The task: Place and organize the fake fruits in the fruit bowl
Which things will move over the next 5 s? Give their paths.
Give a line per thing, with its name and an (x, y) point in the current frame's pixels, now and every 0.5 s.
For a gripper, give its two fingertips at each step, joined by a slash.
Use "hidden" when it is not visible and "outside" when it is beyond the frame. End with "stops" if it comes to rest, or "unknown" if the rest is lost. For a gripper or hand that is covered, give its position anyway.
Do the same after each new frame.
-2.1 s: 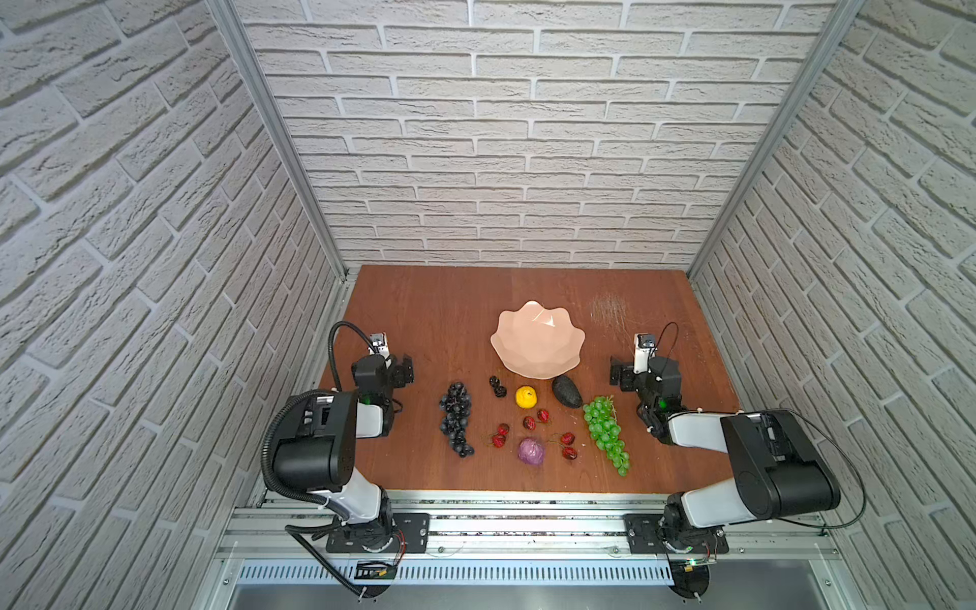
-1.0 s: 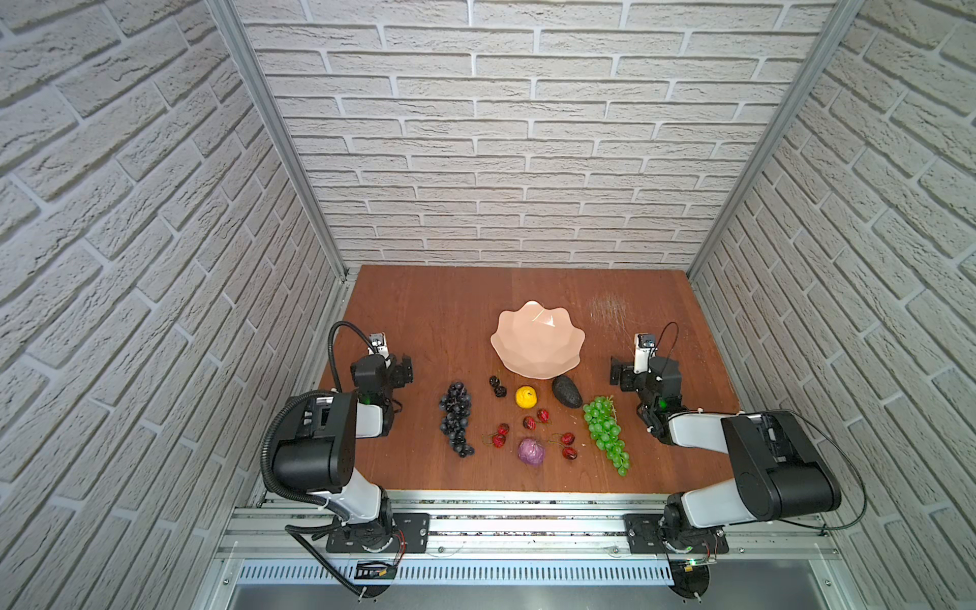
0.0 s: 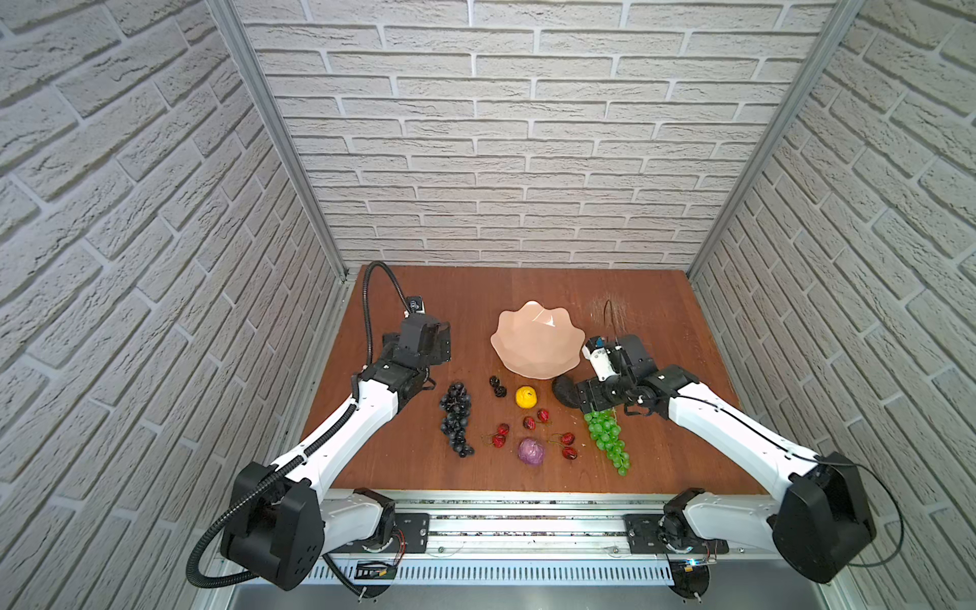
dark avocado: (567, 392) (567, 392) (567, 392) (567, 392) (569, 393) (570, 389) (552, 341) (535, 328) (545, 327) (543, 328) (541, 334)
robot's left gripper: (398, 339)/(437, 333) (395, 341)/(434, 333) (392, 340)/(431, 332) (391, 340)/(430, 332) (388, 340)/(428, 332) (387, 336)/(427, 327) (404, 334)/(442, 325) (406, 344)/(445, 334) (411, 352)/(449, 344) (423, 354)/(460, 346) (439, 357)/(476, 350)
robot's right gripper: (571, 395)/(600, 386) (552, 395)/(578, 383) (550, 397)/(573, 386) (553, 394)/(570, 386) (555, 396)/(571, 388) (566, 404)/(582, 397) (534, 326)/(551, 321) stops

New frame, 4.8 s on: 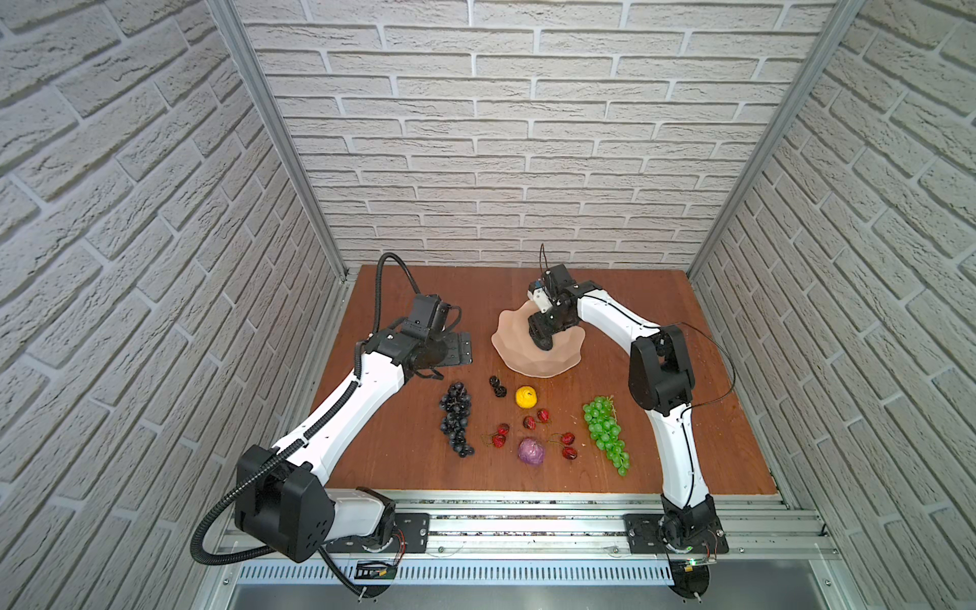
yellow lemon: (526, 396) (526, 396) (526, 396) (526, 396) (526, 396) (524, 396) (522, 394) hidden (526, 334) stops
robot's left gripper: (431, 354)/(468, 346) (458, 367)/(492, 363) (506, 395)/(535, 399) (517, 391)/(542, 396) (516, 394)/(538, 399) (519, 395)/(537, 399) (517, 393)/(533, 397) (513, 358)/(531, 361) (518, 333)/(534, 335) (515, 324)/(531, 325) (516, 325)/(532, 326)
robot's right gripper: (530, 331)/(548, 324) (531, 328)/(550, 320) (557, 323)/(581, 314) (576, 345)/(599, 340) (575, 345)/(597, 340) (575, 345)/(597, 341) (575, 345)/(597, 341) (576, 339)/(598, 335) (581, 342)/(603, 338) (588, 362)/(610, 358) (587, 362)/(609, 358)

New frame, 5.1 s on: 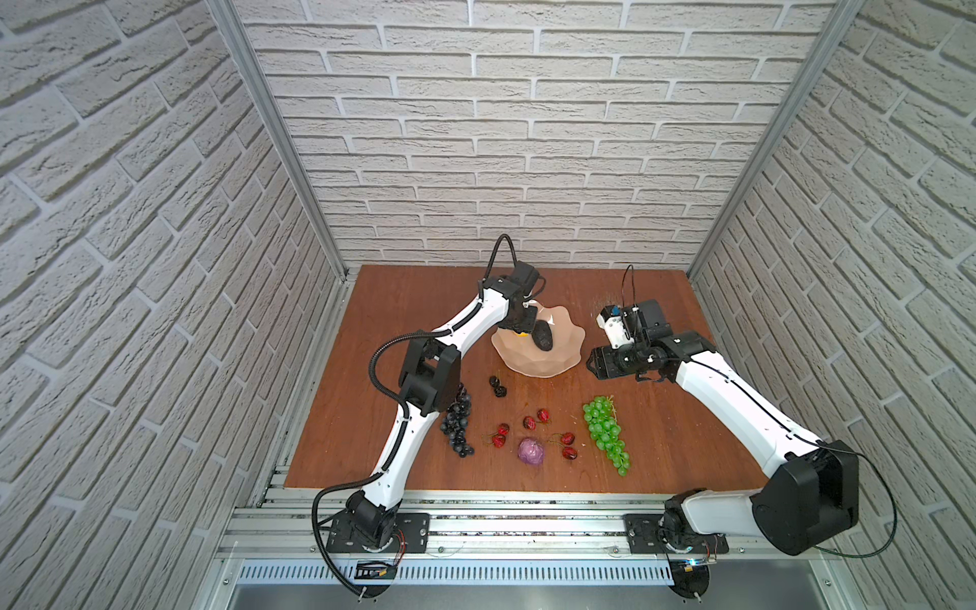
robot's left gripper: (516, 325)/(532, 326) (518, 325)/(539, 327) (505, 321)/(531, 324) (474, 358)/(501, 359) (453, 363)/(483, 361) (450, 362)/(480, 360) (447, 362)/(477, 359) (430, 374)/(460, 368) (426, 376)/(456, 370) (419, 372)/(450, 367) (416, 369)/(447, 363)
robot's right gripper: (587, 363)/(609, 359) (588, 364)/(610, 360) (574, 360)/(596, 353) (533, 424)/(554, 408) (519, 461)/(540, 443) (522, 461)/(537, 448) (519, 430)/(533, 417) (529, 363)/(543, 354) stops

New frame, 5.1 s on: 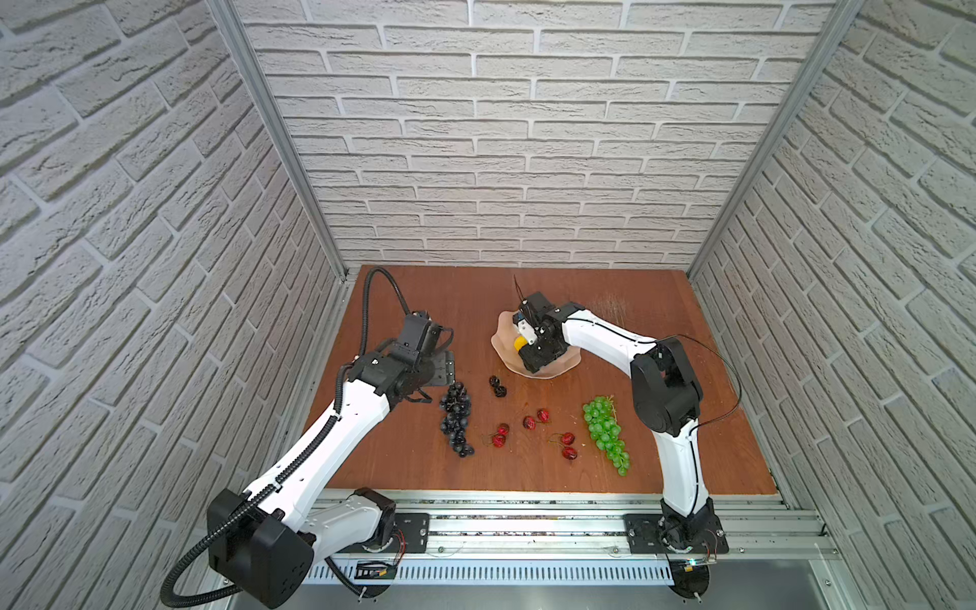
black grape bunch: (456, 418) (456, 418) (456, 418) (456, 418) (456, 418) (457, 417) (458, 401) (477, 347) (514, 343) (527, 340) (526, 340)
robot's left gripper: (416, 369)/(448, 363) (426, 363)/(460, 360) (440, 376)/(467, 373) (449, 387)/(471, 386) (456, 387)/(467, 386) (461, 384)/(462, 383) (457, 371)/(458, 371) (480, 320)/(481, 320) (520, 309)/(521, 309) (531, 312)/(531, 312) (534, 313)/(535, 313)
robot's right gripper: (527, 364)/(544, 354) (526, 358)/(546, 346) (523, 348)/(545, 335) (524, 356)/(545, 344) (525, 360)/(546, 348) (527, 361)/(547, 350) (531, 359)/(552, 347) (549, 344)/(571, 336) (562, 350)/(583, 344) stops

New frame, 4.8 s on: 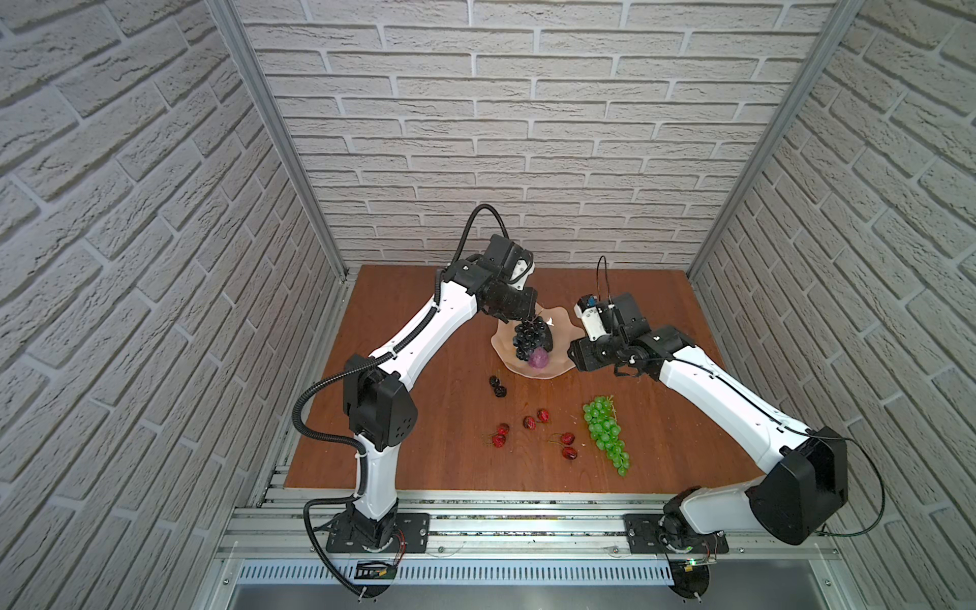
robot's left gripper: (533, 312)/(534, 312) (531, 323)/(531, 323) (515, 313)/(516, 313) (514, 308)/(515, 308) (517, 302)/(518, 302) (515, 307)/(526, 306) (506, 308)/(525, 307) (480, 348)/(502, 346) (474, 353)/(496, 350) stops
robot's right gripper: (569, 351)/(590, 344) (569, 353)/(590, 346) (567, 356)/(588, 349) (566, 357)/(587, 349) (564, 358)/(584, 350) (563, 359)/(584, 351) (580, 371)/(604, 364) (582, 395)/(608, 389) (581, 400)/(601, 395) (586, 399)/(592, 397) (593, 388)/(594, 388)

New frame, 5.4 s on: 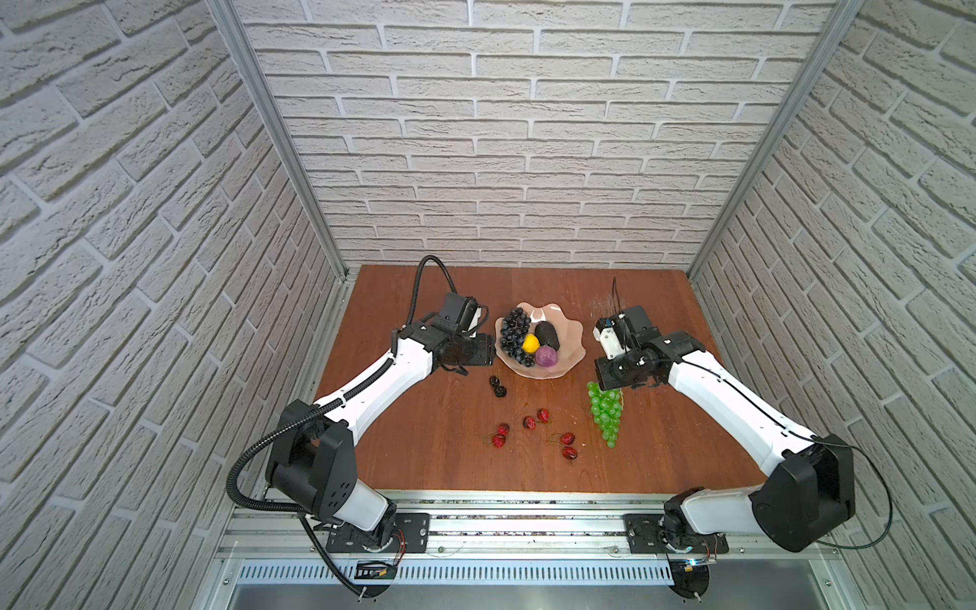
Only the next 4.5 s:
green grape bunch: (605, 410) (590, 379) (573, 351) (562, 340) stops
robot's right gripper: (600, 373)/(600, 373) (589, 316)/(589, 316) (567, 309)/(568, 309) (558, 310)/(559, 310) (559, 316)/(559, 316) (559, 312)/(559, 312) (556, 307)/(556, 307) (548, 303)/(550, 303) (538, 307)/(544, 307) (538, 303)/(547, 301)

